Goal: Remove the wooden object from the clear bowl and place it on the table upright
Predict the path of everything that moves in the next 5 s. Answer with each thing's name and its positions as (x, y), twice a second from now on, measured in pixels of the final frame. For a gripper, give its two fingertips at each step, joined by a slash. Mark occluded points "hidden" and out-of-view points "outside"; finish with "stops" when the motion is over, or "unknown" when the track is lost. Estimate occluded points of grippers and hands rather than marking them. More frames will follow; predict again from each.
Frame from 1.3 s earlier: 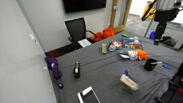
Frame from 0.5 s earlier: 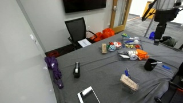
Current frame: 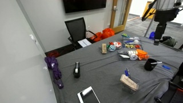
gripper: (158, 38)/(156, 44) (158, 38)/(156, 44) (155, 44)/(147, 51) (143, 50)/(132, 53) (137, 57)/(125, 59) (131, 61)/(119, 61) (133, 63)/(120, 64) (133, 67)/(121, 67) (133, 74)/(121, 74) (131, 75)/(119, 75) (132, 78)/(120, 76)

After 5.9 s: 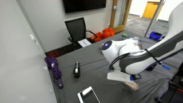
wooden block: (130, 83) (131, 82) (130, 82) (130, 81) (127, 76) (121, 70) (113, 64) (106, 60) (104, 61) (105, 66) (106, 70)
gripper: (132, 79)/(122, 78) (130, 78)/(125, 78) (131, 77)/(127, 77) (130, 76)/(126, 77) (128, 71)/(124, 71) (121, 64)/(117, 64) (114, 59)/(111, 58) (109, 56)/(106, 55) (105, 59)/(103, 57) (108, 64)/(105, 63) (109, 67)/(106, 65)

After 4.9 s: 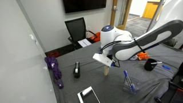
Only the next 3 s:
wooden block: (107, 69) (106, 72) (104, 73) stops
gripper: (109, 66)/(106, 65) (108, 69)/(105, 68) (106, 70)/(103, 68) (105, 70)/(103, 68) (107, 71)/(102, 67) (110, 71)/(101, 66) (111, 66)/(101, 61)

